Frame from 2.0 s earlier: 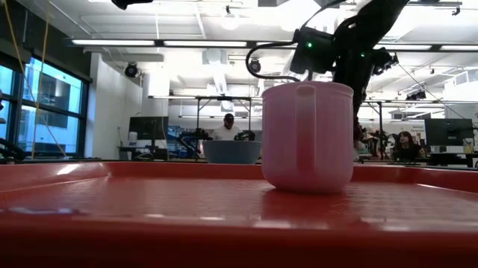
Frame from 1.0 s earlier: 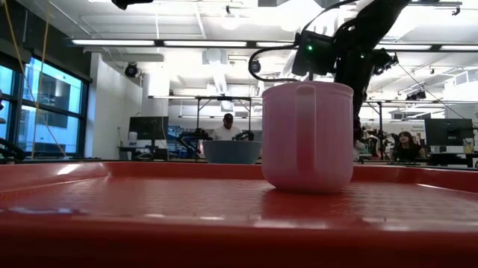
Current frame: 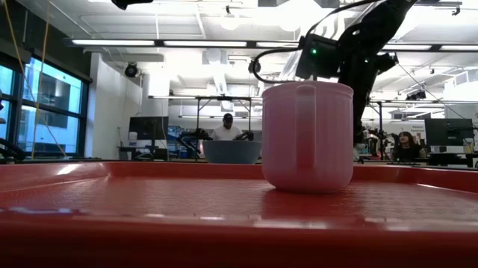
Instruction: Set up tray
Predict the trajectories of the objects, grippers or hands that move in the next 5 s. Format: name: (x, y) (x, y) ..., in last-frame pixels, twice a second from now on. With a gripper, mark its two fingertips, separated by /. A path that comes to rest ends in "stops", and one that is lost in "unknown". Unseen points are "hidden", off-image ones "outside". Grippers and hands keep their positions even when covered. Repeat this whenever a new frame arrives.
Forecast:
robot's right gripper: (318, 171)/(321, 171) (320, 171)/(320, 171) (307, 154)/(307, 154) (293, 142)/(296, 143) (308, 128)/(318, 134) (340, 139)/(353, 146) (355, 156)/(369, 162) (353, 156)/(369, 162) (354, 156)/(372, 163) (366, 161)/(387, 166) (371, 162)/(391, 167)

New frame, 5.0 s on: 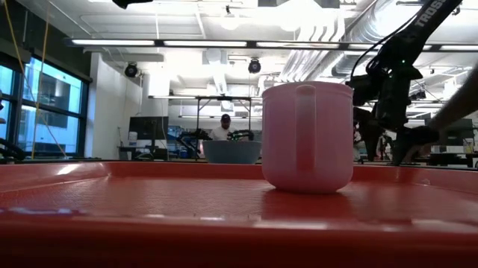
salmon-pink plate: hidden hidden hidden hidden hidden hidden (339, 117) (307, 69) (291, 45) (250, 30) (193, 60)
robot's right gripper: (371, 162)/(391, 167) (372, 175)/(394, 180) (370, 172)/(380, 175) (366, 171)/(366, 171) (366, 155)/(366, 155) (372, 127)/(372, 127) (364, 99)/(364, 99) (344, 56)/(344, 56) (327, 31)/(327, 31) (283, 42)/(283, 42) (228, 54)/(228, 54)

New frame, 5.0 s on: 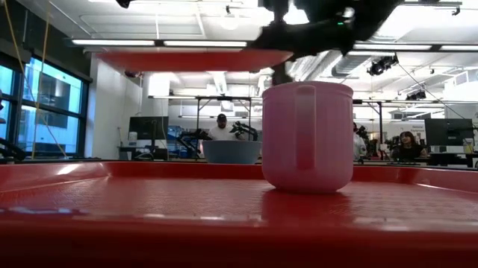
pink mug: (308, 137) (308, 137) (324, 137) (341, 137) (358, 138) stops
salmon-pink plate: (193, 60) (154, 102) (153, 129) (152, 155) (151, 182) stops
robot's right gripper: (228, 54)/(228, 54) (196, 77)/(196, 77) (197, 102)/(197, 102) (219, 123)/(219, 123) (244, 141)/(244, 141) (243, 95)/(243, 95) (311, 24)/(310, 32) (344, 54)/(347, 74) (349, 87)/(355, 102) (340, 78)/(350, 96) (342, 81)/(355, 99)

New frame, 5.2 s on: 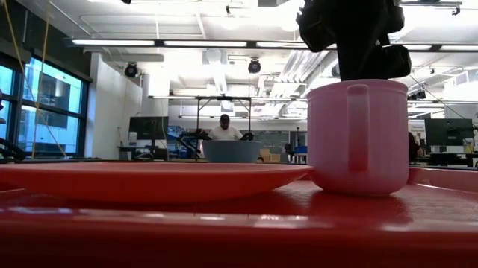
pink mug: (358, 138) (357, 138) (354, 137) (359, 138) (386, 141) (392, 140) (385, 137) (382, 136) (385, 138) (383, 137) (379, 136)
robot's right gripper: (344, 80)/(357, 98) (368, 115)/(380, 126) (354, 120)/(355, 121) (369, 114)/(369, 114) (393, 111)/(393, 111) (393, 134)/(393, 134) (389, 129)/(389, 129) (392, 124)/(392, 124) (390, 124)/(390, 124) stops

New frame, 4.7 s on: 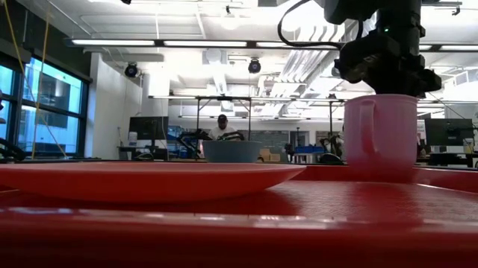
pink mug: (380, 136) (377, 136) (379, 140) (379, 145) stops
robot's right gripper: (389, 125)/(389, 125) (387, 125)/(387, 125) (386, 129)/(386, 129) (382, 132)/(383, 132) (377, 123)/(388, 128) (376, 103)/(390, 113) (323, 31)/(334, 52) outside outside outside (266, 44)/(286, 90)

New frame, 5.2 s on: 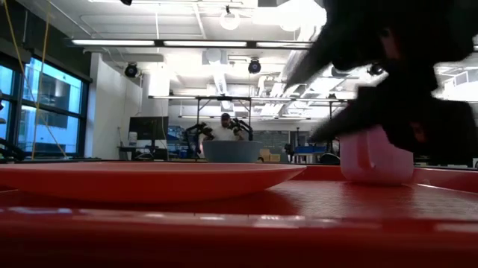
salmon-pink plate: (142, 182) (142, 182) (141, 182) (127, 181) (120, 183) (139, 188) (160, 190) (180, 191) (185, 191) (178, 191) (180, 193)
robot's right gripper: (282, 76)/(305, 119) (281, 112)/(305, 148) (271, 135)/(296, 163) (280, 147)/(286, 154) (287, 149)/(287, 150) (312, 152)/(312, 152) (375, 102)/(375, 102) (361, 80)/(363, 83) (351, 113)/(389, 147) (347, 155)/(367, 172) (354, 164)/(355, 164)

